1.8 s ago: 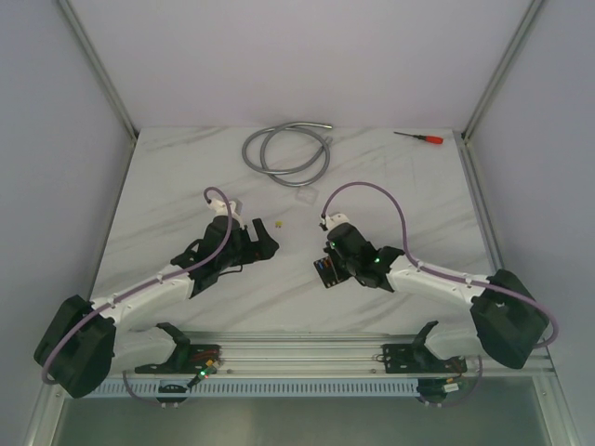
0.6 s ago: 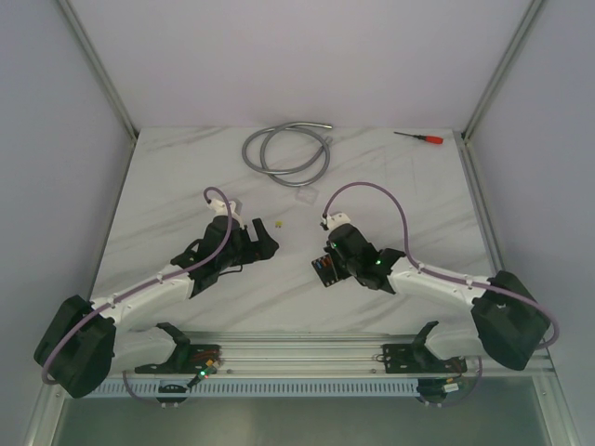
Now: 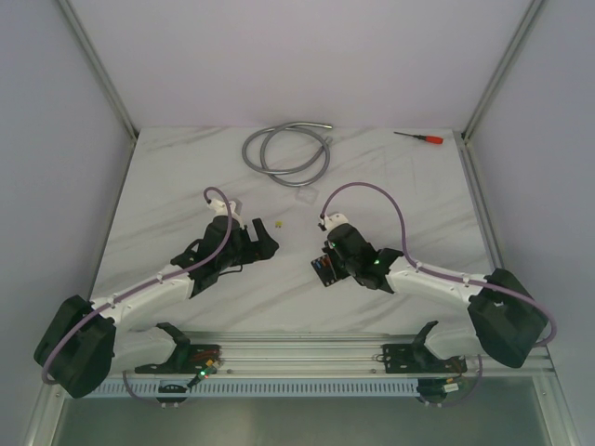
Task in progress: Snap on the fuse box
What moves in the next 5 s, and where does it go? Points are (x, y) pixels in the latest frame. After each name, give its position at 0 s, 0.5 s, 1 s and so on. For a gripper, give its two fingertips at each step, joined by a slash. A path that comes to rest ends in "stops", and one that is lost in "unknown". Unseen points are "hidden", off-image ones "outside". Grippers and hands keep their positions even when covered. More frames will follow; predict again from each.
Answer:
black fuse box: (327, 269) (327, 269) (326, 269) (325, 269) (325, 269) (325, 269) (323, 264) (319, 259) (319, 262) (321, 267) (322, 269)
left gripper: (258, 219)/(278, 246) (258, 219)/(278, 246) (258, 219)/(278, 246) (257, 219)/(278, 246) (257, 219)/(278, 246) (257, 218)/(277, 246) (256, 218)/(277, 246) (247, 216)/(271, 242) stops

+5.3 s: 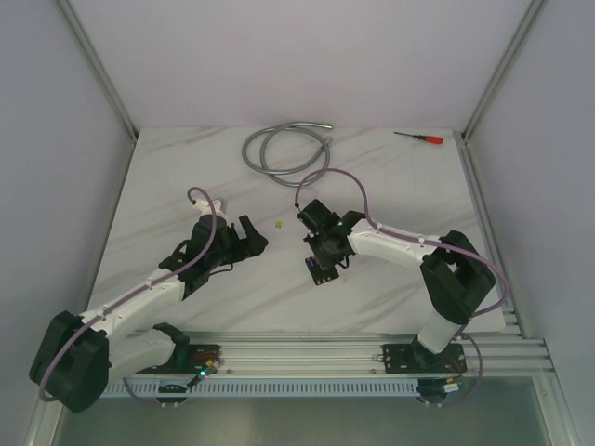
yellow blade fuse: (278, 224) (278, 224) (278, 224) (278, 224) (278, 224) hidden hidden hidden hidden hidden (322, 232)
left gripper: (244, 216)/(269, 242) (244, 216)/(269, 242) (244, 216)/(269, 242) (244, 211)/(262, 240) (234, 204)/(251, 233) (229, 207)/(250, 236) stops
right gripper: (321, 264)/(324, 262) (321, 264)/(324, 262) (321, 264)/(324, 262) (316, 259)/(328, 257) (282, 225)/(294, 245) (277, 227)/(288, 235) (278, 231)/(284, 230) (299, 236)/(304, 234) (320, 238)/(326, 236) (318, 238)/(327, 236) (314, 234)/(328, 231)

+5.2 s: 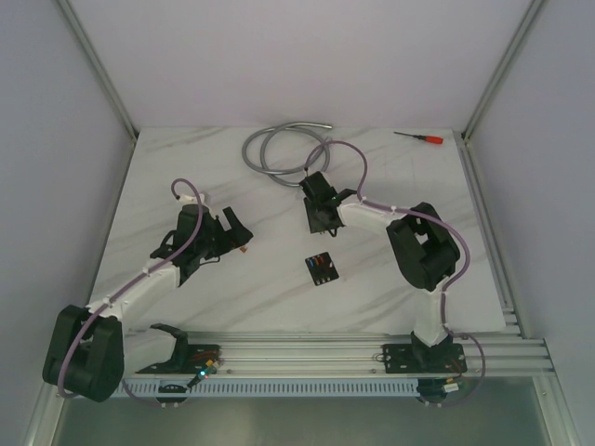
yellow blade fuse: (322, 232) (323, 235) hidden hidden hidden hidden (300, 217) (307, 229) (311, 241) (311, 246) (316, 245)
left gripper: (227, 208)/(253, 236) (228, 207)/(255, 234) (247, 208)/(277, 232) (274, 213)/(292, 228) (299, 219)/(303, 224) (299, 219)/(302, 223) (299, 218)/(301, 222) (305, 230)/(306, 233) (310, 242)/(311, 245) (311, 247)/(311, 250) (300, 239)/(306, 244)
right gripper: (312, 232)/(328, 230) (317, 234)/(327, 232) (314, 223)/(318, 225) (305, 218)/(308, 222) (298, 213)/(301, 219) (304, 211)/(311, 221) (309, 209)/(322, 223) (313, 225)/(326, 231) (313, 241)/(319, 236) (313, 247)/(315, 242) (316, 246)/(318, 243)

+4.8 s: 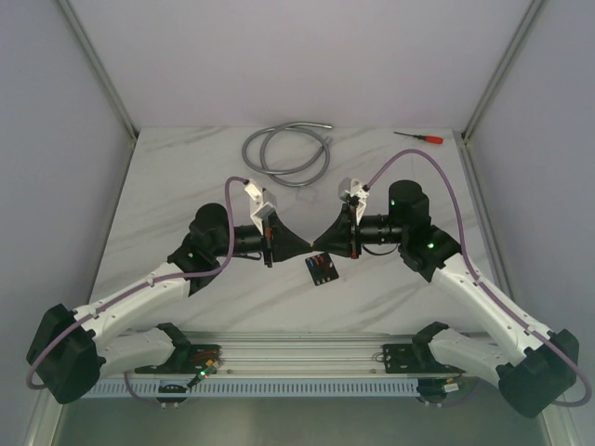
left gripper: (311, 246)/(311, 250) (288, 231)/(299, 239) (258, 216)/(284, 240) (247, 213)/(273, 238) stops
right gripper: (312, 246)/(314, 243) (320, 245)/(322, 242) (327, 258)/(330, 256) (325, 265)/(328, 262) (323, 269)/(326, 266) stops

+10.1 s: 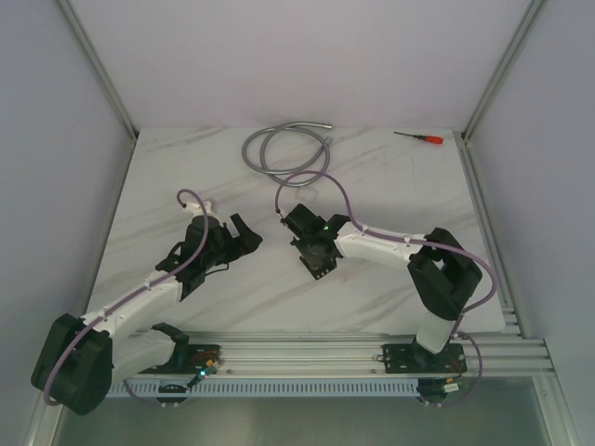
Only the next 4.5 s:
orange blade fuse: hidden hidden (244, 249) (244, 249) hidden hidden hidden (265, 263) (261, 266) (258, 268)
left gripper: (235, 214)/(262, 240) (235, 216)/(258, 242) (246, 216)/(256, 241) (247, 235)/(250, 248) (245, 241)/(247, 252) (244, 246)/(246, 253) (249, 252)/(253, 255) (261, 257)/(266, 261) (256, 239)/(270, 256) (252, 224)/(273, 253)
right gripper: (317, 266)/(320, 263) (313, 264)/(324, 262) (315, 247)/(331, 268) (318, 244)/(336, 267) (318, 244)/(335, 267) (317, 246)/(335, 268) (318, 248)/(335, 271) (315, 246)/(330, 272) (296, 249)/(312, 277) (279, 251)/(295, 282)

